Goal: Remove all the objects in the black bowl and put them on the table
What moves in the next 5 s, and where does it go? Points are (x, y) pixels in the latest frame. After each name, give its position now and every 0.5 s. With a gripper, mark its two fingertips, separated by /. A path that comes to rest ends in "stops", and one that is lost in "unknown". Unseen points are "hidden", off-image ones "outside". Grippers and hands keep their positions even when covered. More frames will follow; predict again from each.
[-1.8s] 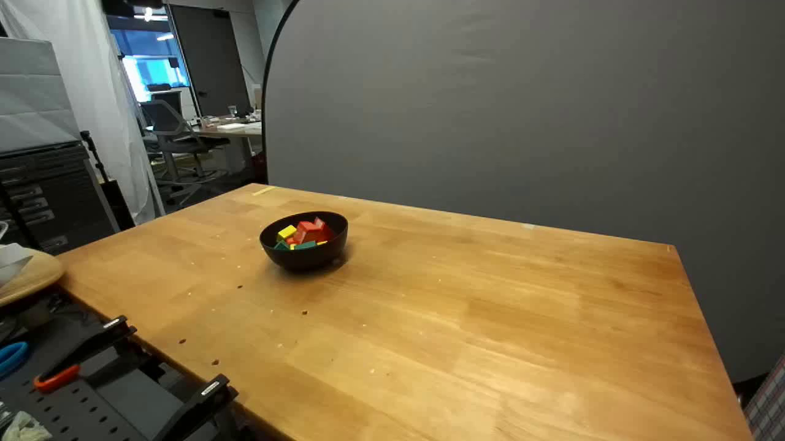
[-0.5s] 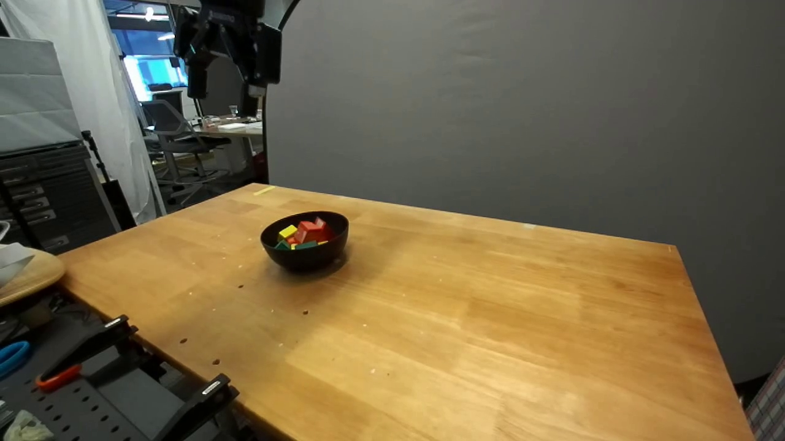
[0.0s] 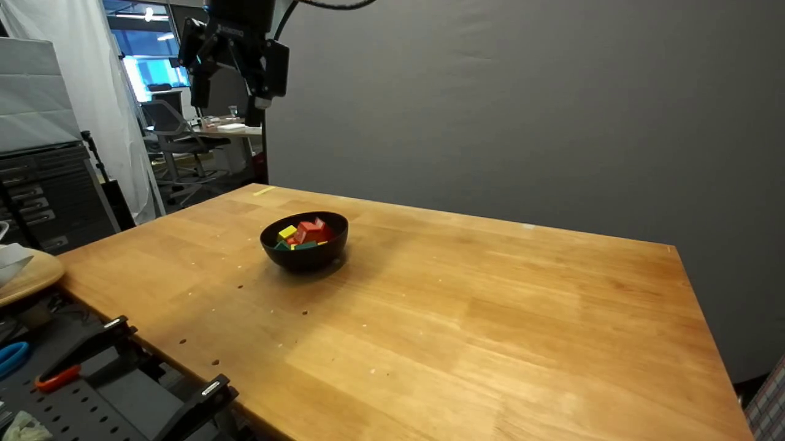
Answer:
gripper: (254, 125)/(204, 108) (275, 160)/(237, 147) (289, 181)/(253, 174) (320, 181)/(284, 179) (328, 197)/(293, 193) (323, 213)/(288, 208) (313, 231)/(284, 224) (305, 236)/(296, 233) (300, 218)/(293, 217) (313, 213)/(287, 207) (326, 227)/(294, 218)

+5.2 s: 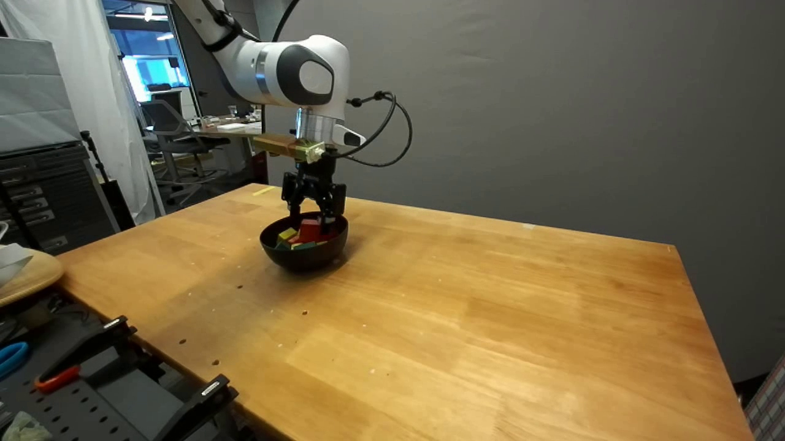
orange-red cube: (310, 229) (310, 230) (313, 229) (285, 200) (256, 172) (265, 185) (281, 205) (284, 212) stops
gripper: (326, 234)/(297, 225) (321, 243)/(302, 233) (319, 239)/(307, 233) (303, 207)/(290, 203) (262, 172)/(248, 171) (272, 188)/(260, 189) (288, 210)/(277, 210) (298, 196)/(274, 200) (329, 156)/(301, 160) (324, 181)/(299, 182) (323, 203)/(305, 198)

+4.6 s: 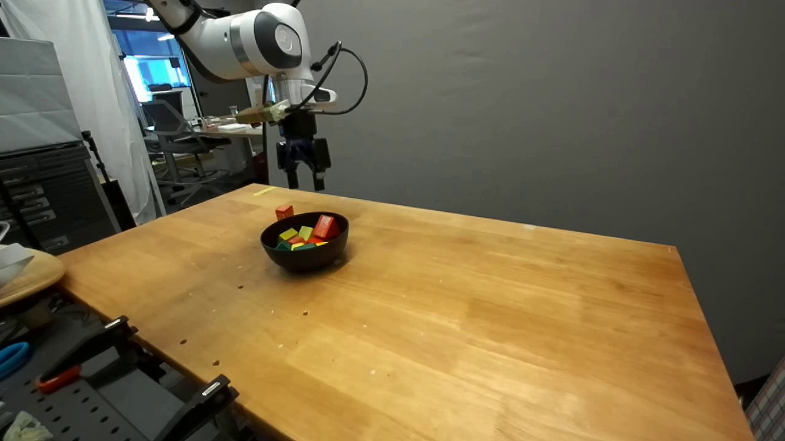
red triangular block: (325, 228) (325, 228) (325, 228) (324, 228) (325, 225) (327, 219) (330, 213) (348, 231) (365, 249) (363, 279) (363, 279)
gripper: (321, 189)/(296, 188) (327, 203)/(309, 197) (338, 221)/(314, 215) (345, 225)/(312, 221) (333, 230)/(304, 222) (340, 239)/(326, 234) (342, 220)/(330, 216) (394, 212)/(380, 208) (380, 258)/(367, 250) (372, 286)/(357, 272) (394, 248)/(362, 237)

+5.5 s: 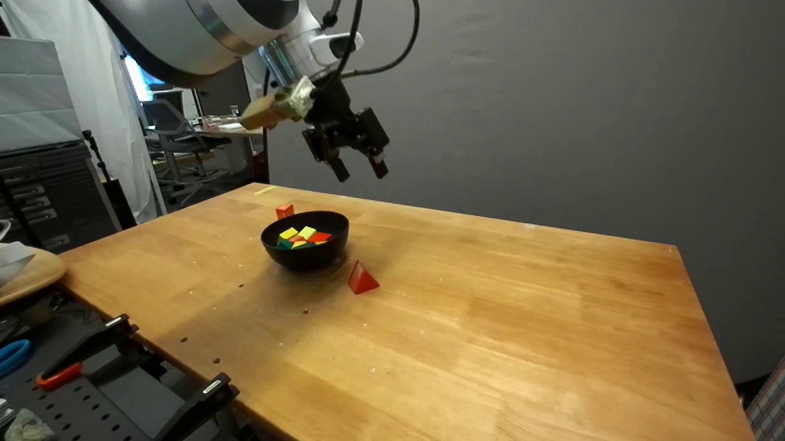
green block: (285, 246) (285, 246) (285, 246) (285, 246) (285, 243) (280, 243) (273, 244) (274, 246) (276, 246) (272, 245) (264, 248)
pale yellow cube: (307, 234) (307, 234) (307, 234) (307, 234) (309, 232) (307, 233) (302, 236) (300, 236) (300, 235) (297, 235) (288, 238)
red block: (320, 239) (320, 239) (320, 239) (320, 239) (321, 237) (318, 237) (313, 237) (317, 237) (315, 235) (312, 235) (303, 238)
small orange block: (297, 240) (297, 240) (297, 240) (297, 240) (297, 238) (295, 240) (292, 244) (291, 244) (291, 244) (288, 244) (280, 246)
gripper: (382, 175)/(346, 180) (360, 176)/(325, 180) (328, 210)/(290, 215) (334, 237)/(293, 239) (345, 241)/(305, 238) (340, 247)/(299, 243) (326, 254)/(297, 251) (315, 249)/(310, 248) (320, 238)/(302, 238) (324, 242)/(285, 239) (308, 245)/(274, 240)

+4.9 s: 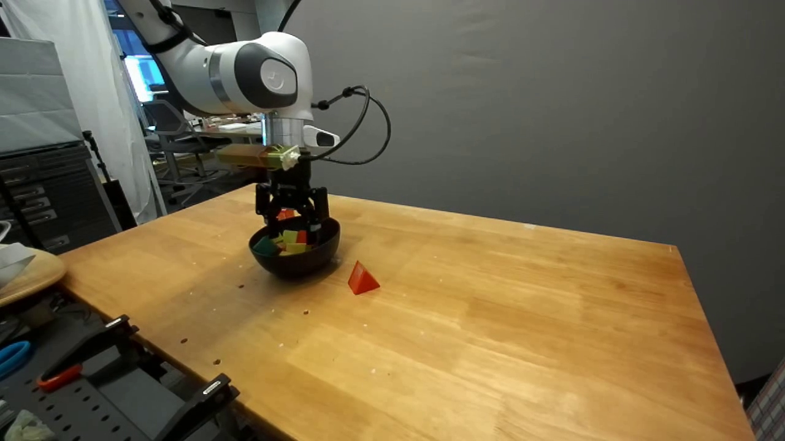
green block: (265, 247) (260, 250) (260, 250) (260, 250) (260, 250) (260, 237) (261, 198) (238, 191) (215, 217) (224, 241) (231, 246)
gripper: (312, 244)/(276, 239) (299, 244)/(269, 235) (294, 234)/(274, 225) (277, 243)/(262, 233) (269, 257)/(255, 243) (267, 264)/(259, 255) (278, 224)/(268, 219) (243, 183)/(230, 183) (223, 225)/(208, 227) (231, 232)/(208, 236) (251, 190)/(219, 198)

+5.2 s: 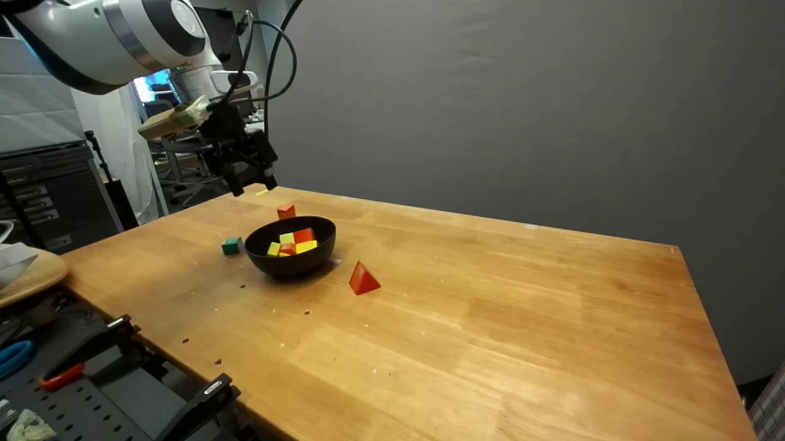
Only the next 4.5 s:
gripper: (271, 188)/(239, 194) (312, 212)/(277, 215) (327, 243)/(285, 252) (331, 243)/(289, 256) (320, 248)/(289, 255) (312, 245)/(304, 247) (329, 238)/(299, 245) (328, 238)/(286, 246) (325, 246)/(281, 252) (322, 248)/(282, 254)

